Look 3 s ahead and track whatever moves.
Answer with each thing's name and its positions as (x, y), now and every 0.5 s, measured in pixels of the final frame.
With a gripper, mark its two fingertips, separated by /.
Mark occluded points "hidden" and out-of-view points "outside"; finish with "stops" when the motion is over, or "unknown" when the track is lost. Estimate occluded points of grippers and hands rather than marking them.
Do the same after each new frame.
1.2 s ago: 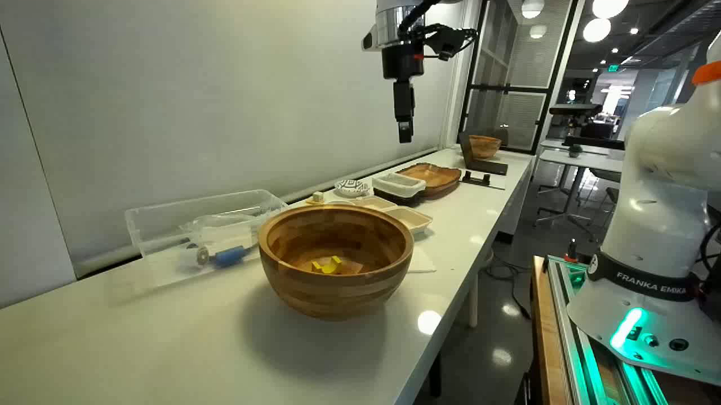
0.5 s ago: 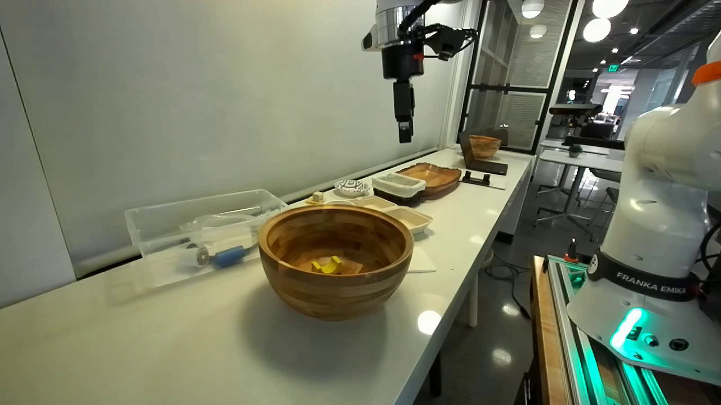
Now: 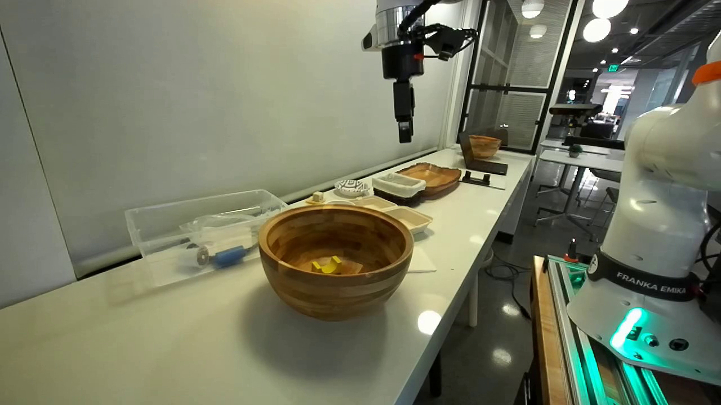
gripper: (408, 136)/(406, 142) (408, 136)/(406, 142) (408, 136)/(406, 142) (407, 135)/(405, 142) (388, 126)/(389, 135) (370, 157)/(369, 161) (366, 165)/(364, 167)

